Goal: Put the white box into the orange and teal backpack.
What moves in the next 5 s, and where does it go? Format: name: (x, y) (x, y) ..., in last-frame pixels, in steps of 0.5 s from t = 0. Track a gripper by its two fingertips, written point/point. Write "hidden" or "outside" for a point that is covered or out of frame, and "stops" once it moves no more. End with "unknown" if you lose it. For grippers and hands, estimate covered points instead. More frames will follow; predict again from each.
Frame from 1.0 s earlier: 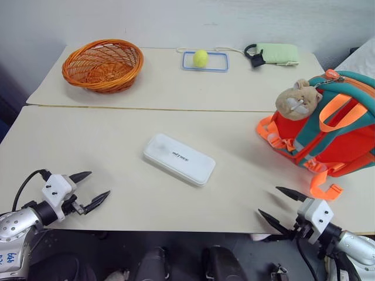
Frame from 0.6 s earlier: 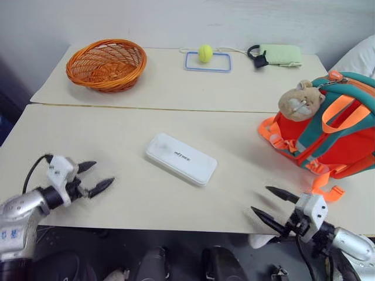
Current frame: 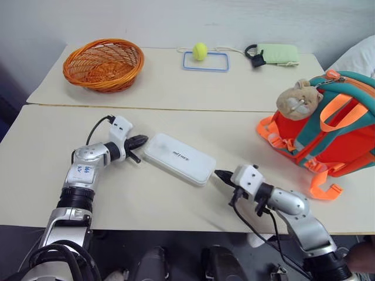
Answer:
white rectangular box: (179, 159) (184, 165) (187, 171) (192, 171) (189, 170) (192, 168) (181, 153) (157, 130) (131, 99) (129, 102) (144, 114)
orange and teal backpack: (330, 125) (330, 125) (329, 125) (336, 128) (337, 129) (337, 129) (333, 126) (329, 123) (288, 121) (238, 123) (240, 127)
beige plush keychain: (298, 102) (298, 102) (297, 102) (305, 104) (307, 105) (307, 105) (302, 103) (296, 96) (239, 101) (186, 116) (197, 129)
left gripper: (148, 137)/(147, 139) (151, 153)/(149, 155) (138, 163)/(144, 168) (146, 162)/(155, 157) (164, 165)/(173, 158) (176, 170)/(183, 166) (167, 164)/(172, 160) (147, 145)/(150, 141) (125, 116)/(127, 112) (123, 121)/(126, 116) (134, 129)/(137, 129)
right gripper: (215, 170)/(214, 172) (221, 170)/(220, 172) (227, 173)/(226, 174) (229, 172)/(229, 174) (226, 171)/(226, 174) (231, 175)/(229, 181) (314, 179)/(290, 187) (298, 147)/(286, 149) (234, 139)/(229, 139) (198, 152)/(193, 154) (219, 157)/(216, 159)

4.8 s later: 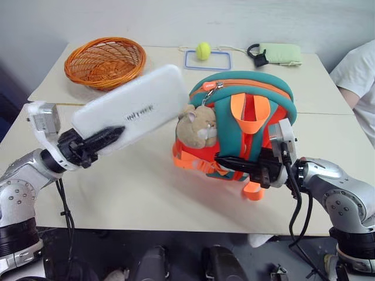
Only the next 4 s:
white rectangular box: (131, 111) (163, 120) (226, 113) hidden hidden hidden hidden hidden hidden
orange and teal backpack: (237, 125) (244, 129) (246, 129) (240, 128) (240, 126) (241, 123) (239, 123) (236, 124) (236, 122)
beige plush keychain: (196, 127) (199, 133) (202, 137) (196, 136) (193, 120) (190, 105) (178, 116) (164, 147) (165, 142)
left gripper: (123, 132)/(126, 127) (150, 126)/(154, 132) (214, 115)/(215, 124) (211, 103)/(210, 111) (199, 95)/(201, 105) (188, 86)/(193, 100) (174, 104)/(180, 116) (154, 140)/(159, 152) (129, 149)/(136, 170)
right gripper: (217, 156)/(214, 158) (221, 159)/(218, 162) (224, 161)/(220, 163) (221, 156)/(218, 157) (220, 154)/(217, 156) (220, 152)/(217, 154) (219, 151)/(216, 153) (234, 156)/(228, 165) (274, 164)/(264, 190)

